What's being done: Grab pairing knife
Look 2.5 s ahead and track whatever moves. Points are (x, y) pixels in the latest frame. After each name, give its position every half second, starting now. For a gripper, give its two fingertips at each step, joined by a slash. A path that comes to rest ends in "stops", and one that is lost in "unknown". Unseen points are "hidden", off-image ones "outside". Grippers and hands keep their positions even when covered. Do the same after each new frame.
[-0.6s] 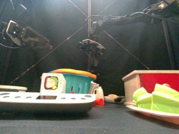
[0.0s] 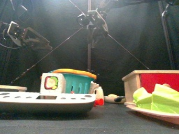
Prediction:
robot's right gripper: (86, 40)/(92, 46) (92, 49)/(97, 53) (97, 63)/(102, 65) (96, 70)/(101, 71) (94, 74)/(99, 74) (94, 76)/(99, 76)

